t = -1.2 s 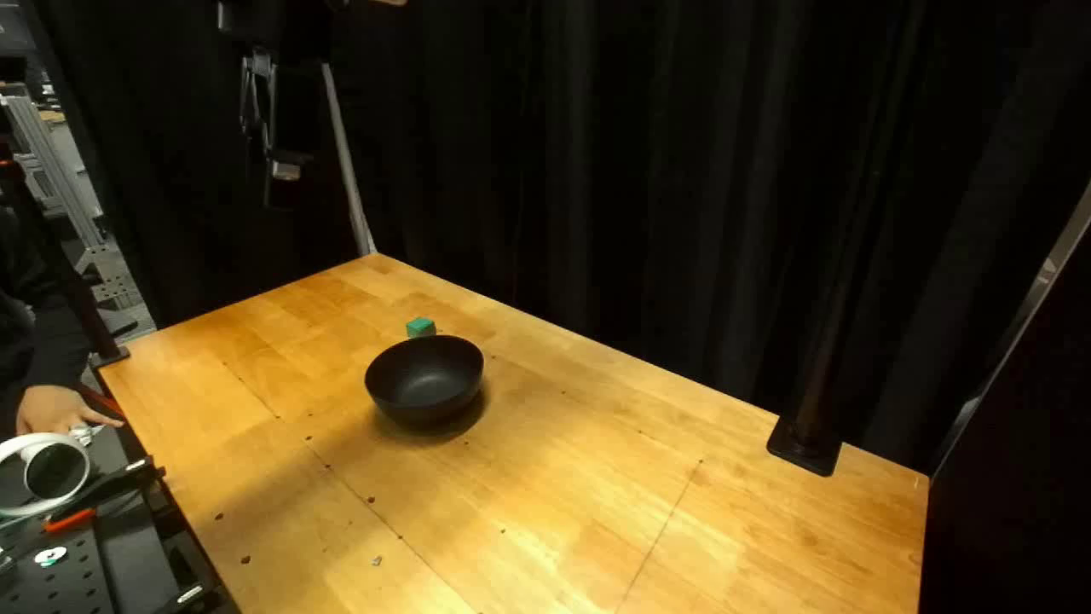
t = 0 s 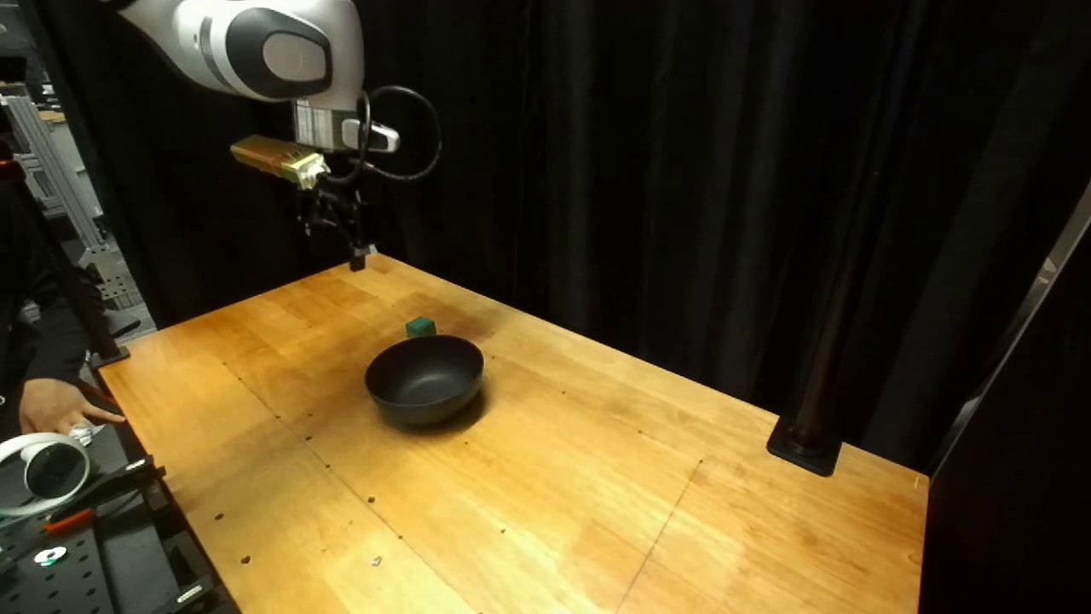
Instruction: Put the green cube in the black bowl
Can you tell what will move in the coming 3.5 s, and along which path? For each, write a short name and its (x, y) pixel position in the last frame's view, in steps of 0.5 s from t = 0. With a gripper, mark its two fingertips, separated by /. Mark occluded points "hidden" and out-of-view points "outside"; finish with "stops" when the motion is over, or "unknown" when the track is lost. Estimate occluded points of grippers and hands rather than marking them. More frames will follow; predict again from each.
green cube: (421, 329) (421, 329) (421, 329) (421, 329) (431, 320) (448, 309) (445, 354) (414, 389)
gripper: (360, 270)/(323, 255) (388, 302)/(354, 292) (426, 321)/(395, 312) (433, 341)/(407, 332) (432, 340)/(419, 335) (451, 311)/(438, 308) (450, 309)/(434, 309) (442, 265)/(413, 260)

